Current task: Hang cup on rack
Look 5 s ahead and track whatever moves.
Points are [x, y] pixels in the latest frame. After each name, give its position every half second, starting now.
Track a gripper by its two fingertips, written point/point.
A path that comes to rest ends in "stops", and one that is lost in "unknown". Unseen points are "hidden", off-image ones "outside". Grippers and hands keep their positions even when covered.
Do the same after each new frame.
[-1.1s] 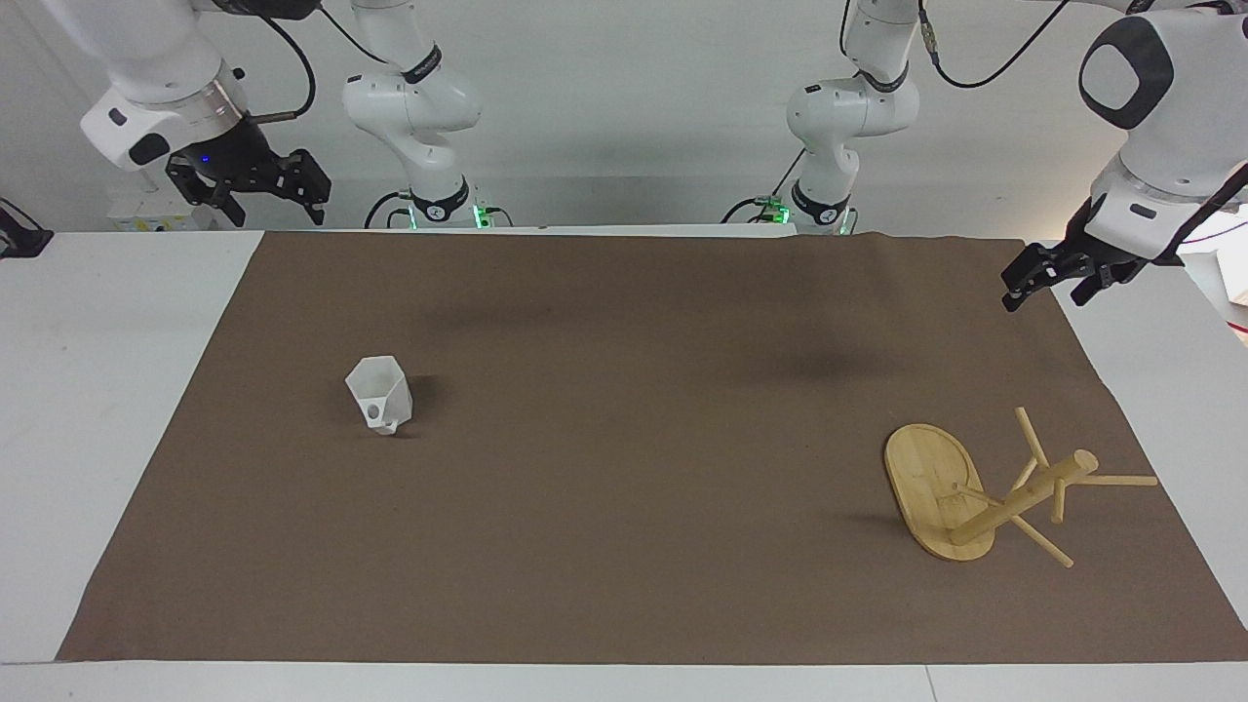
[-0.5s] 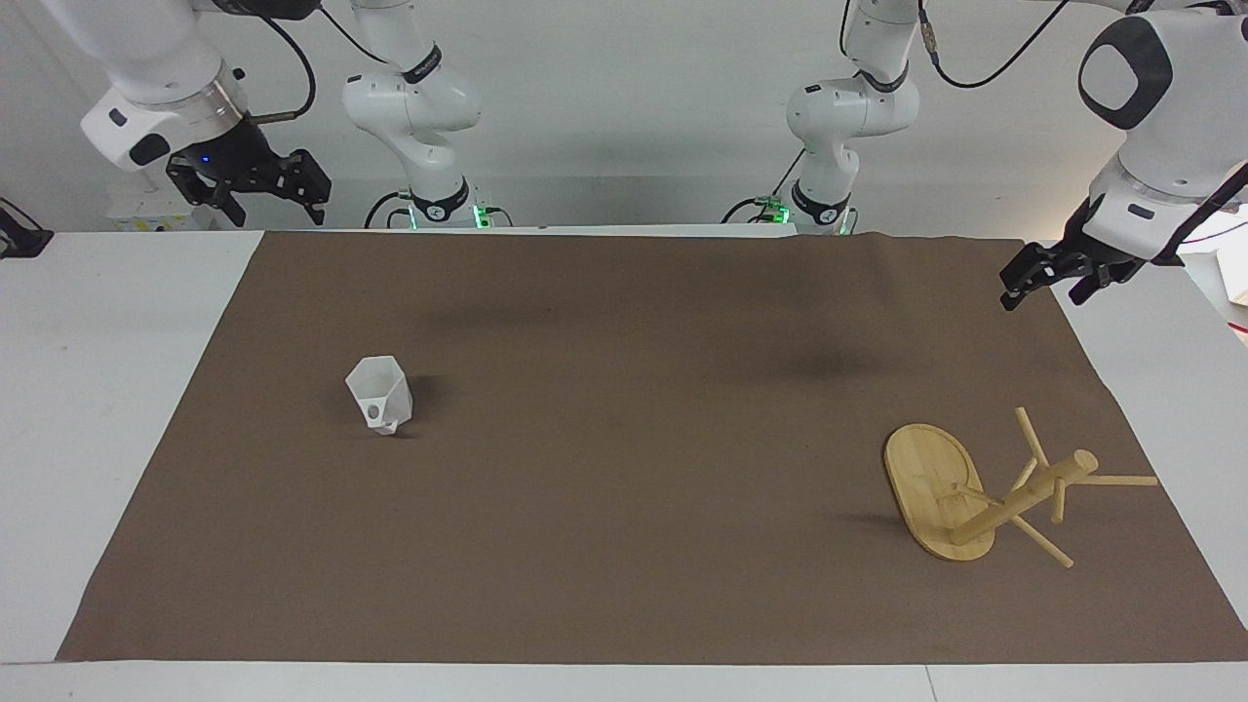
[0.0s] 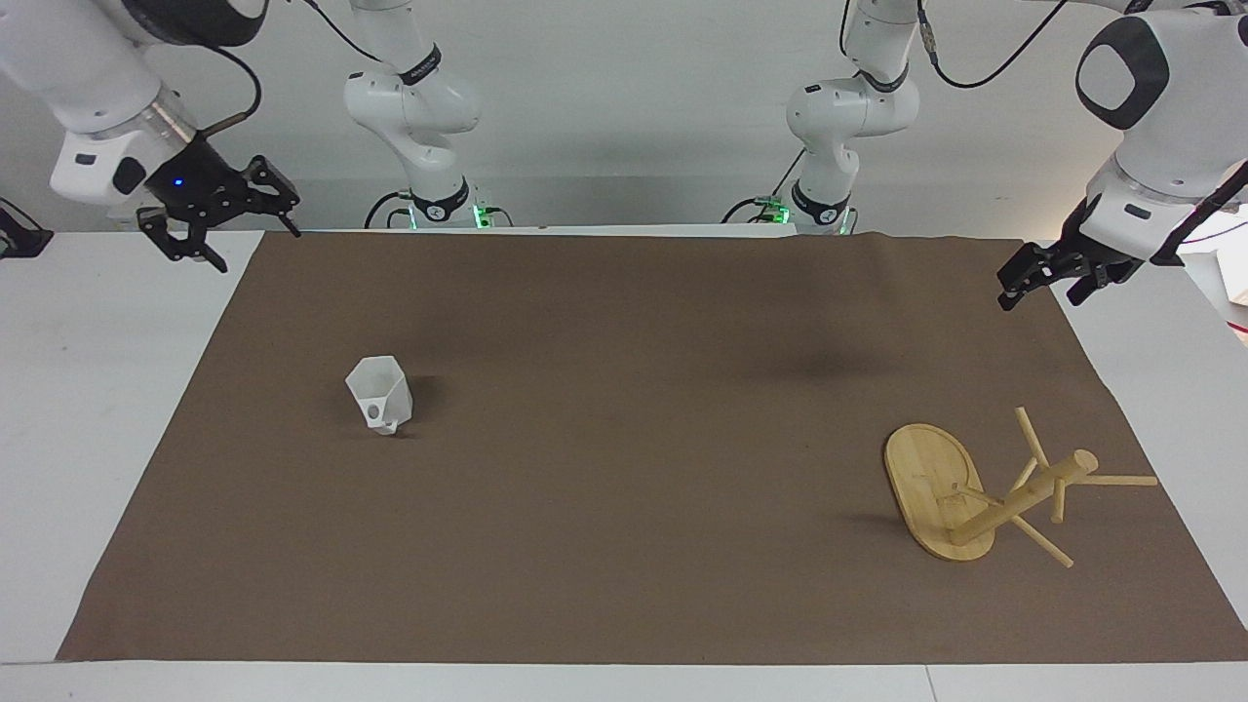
white faceted cup: [380, 394] [380, 394] [380, 394] [380, 394] [380, 394] [388, 386] [391, 385] [394, 384] [398, 382] [401, 377] [465, 395]
robot's left gripper: [1009, 304]/[1073, 298] [1012, 304]/[1075, 298] [990, 308]/[1053, 303] [961, 307]/[1023, 301] [968, 313]/[1032, 308] [971, 314]/[1034, 309] [973, 315]/[1037, 310] [979, 312]/[1042, 306] [982, 309]/[1044, 302] [976, 307]/[1037, 299] [975, 307]/[1032, 295]
robot's right gripper: [225, 267]/[292, 234] [228, 358]/[262, 301] [299, 387]/[317, 336] [336, 412]/[347, 364] [361, 416]/[369, 369] [388, 412]/[391, 367] [396, 413]/[400, 368] [410, 417]/[412, 372] [414, 403]/[416, 361] [419, 398]/[421, 362] [481, 419]/[484, 378]

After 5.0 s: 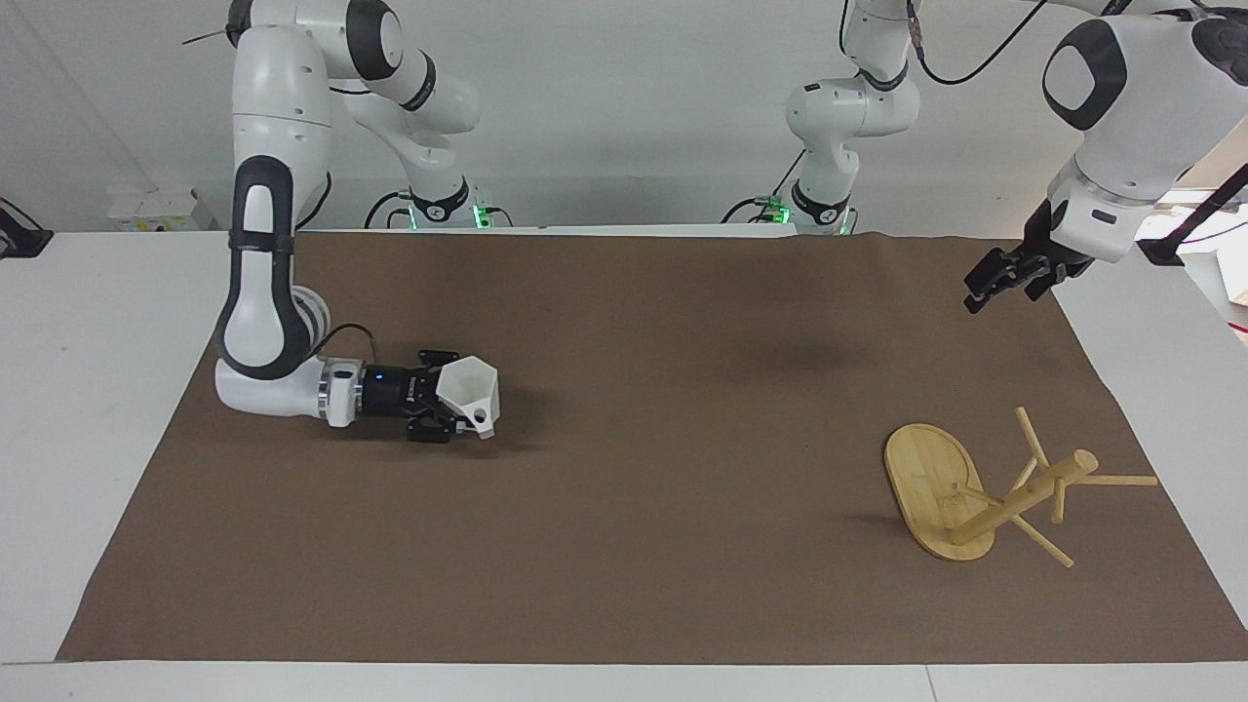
white faceted cup: [468, 396] [595, 397] [675, 388] [687, 382] [688, 381] [688, 382] [729, 401] [831, 454] [914, 477] [933, 470] [949, 476]
robot's left gripper: [975, 307]/[1031, 295] [831, 314]/[879, 292] [715, 358]/[764, 333] [708, 373]/[754, 346] [700, 366]/[729, 350] [709, 364]/[712, 363] [744, 375]/[746, 373] [861, 441]/[862, 440] [914, 448]/[914, 447] [935, 444]/[936, 443] [958, 445]/[959, 441]
robot's right gripper: [485, 420]/[488, 379] [619, 426]/[625, 379] [687, 413]/[697, 369] [691, 409]/[702, 365] [692, 408]/[703, 364] [695, 407]/[706, 362] [655, 415]/[672, 363] [497, 422]/[508, 371] [329, 390]/[352, 334] [233, 292]/[290, 249] [216, 242]/[288, 222]

